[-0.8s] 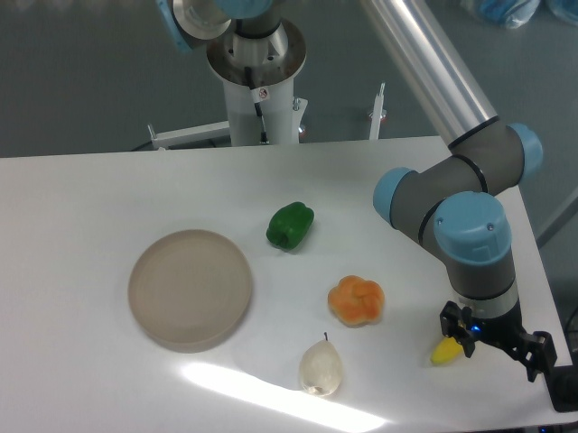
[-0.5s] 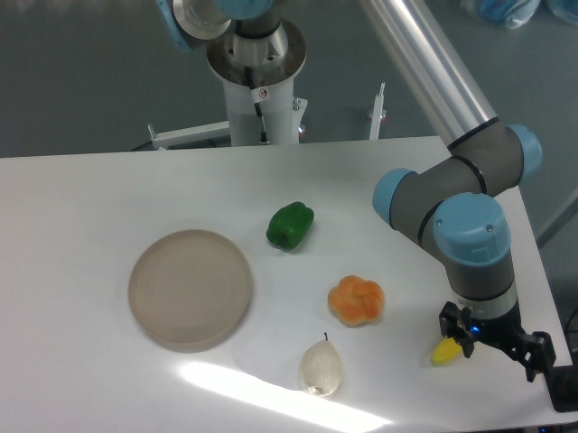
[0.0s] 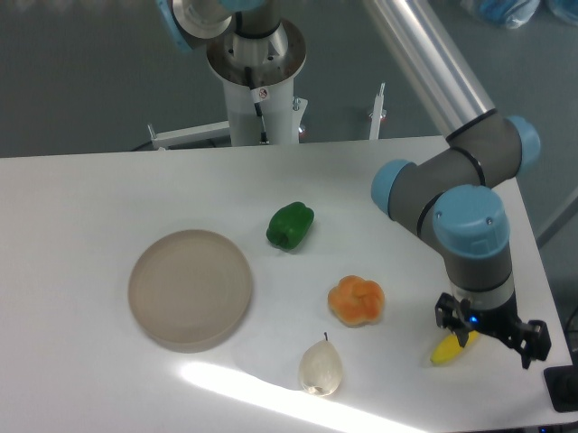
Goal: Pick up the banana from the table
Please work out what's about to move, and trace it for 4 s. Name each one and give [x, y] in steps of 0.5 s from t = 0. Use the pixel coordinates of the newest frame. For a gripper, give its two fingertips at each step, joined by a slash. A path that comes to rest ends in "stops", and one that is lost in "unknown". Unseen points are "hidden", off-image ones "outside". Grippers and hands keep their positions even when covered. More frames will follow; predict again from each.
yellow banana: [471, 322] [471, 322] [471, 322] [471, 322] [471, 322] [471, 323] [471, 324] [478, 317] [429, 309]
gripper: [526, 365]/[468, 345] [522, 310]/[467, 289] [517, 281]/[466, 263] [523, 301]/[473, 285] [512, 307]/[463, 290] [504, 317]/[460, 301] [489, 314]/[472, 308] [505, 308]/[488, 302] [457, 299]/[438, 291]

